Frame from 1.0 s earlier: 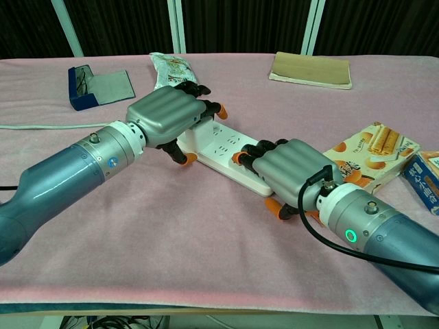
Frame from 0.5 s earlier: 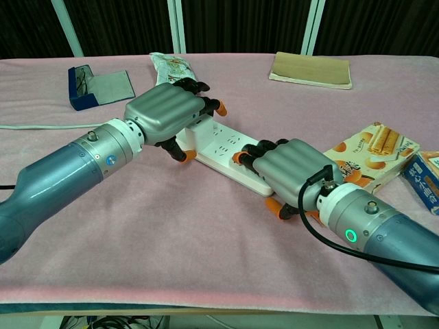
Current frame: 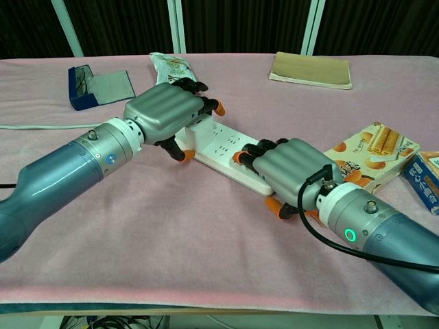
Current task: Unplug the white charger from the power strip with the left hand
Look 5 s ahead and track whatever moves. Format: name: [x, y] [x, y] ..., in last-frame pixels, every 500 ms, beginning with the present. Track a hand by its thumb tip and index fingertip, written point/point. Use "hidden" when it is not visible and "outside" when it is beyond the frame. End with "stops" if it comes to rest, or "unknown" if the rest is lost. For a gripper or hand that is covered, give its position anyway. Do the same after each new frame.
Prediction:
white charger: [199, 133] [200, 134] [201, 134] [202, 134] [202, 134] [204, 128] [202, 129] [208, 113] [211, 87] [138, 112] [112, 143]
left robot hand: [193, 153]/[222, 114] [193, 152]/[219, 123] [195, 152]/[219, 124] [195, 152]/[219, 126] [195, 151]/[218, 129] [196, 145]/[219, 124] [194, 146]/[216, 125] [198, 130]/[222, 109] [203, 108]/[227, 82] [127, 130]/[155, 108] [93, 149]/[133, 128]
right robot hand: [266, 199]/[234, 160] [270, 197]/[237, 159] [270, 197]/[238, 159] [269, 197]/[238, 159] [269, 197]/[237, 158] [270, 195]/[238, 157] [270, 197]/[235, 159] [269, 197]/[234, 160] [270, 197]/[235, 160] [271, 173]/[240, 130] [317, 118]/[290, 60]

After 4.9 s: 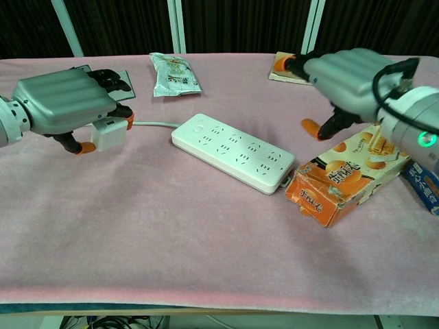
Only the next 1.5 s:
white charger: [109, 133] [125, 182] stops
left robot hand: [95, 147]/[128, 129] [82, 159]/[154, 125] [36, 125]/[108, 61] outside
right robot hand: [303, 122]/[275, 68] [376, 100]/[350, 27] outside outside

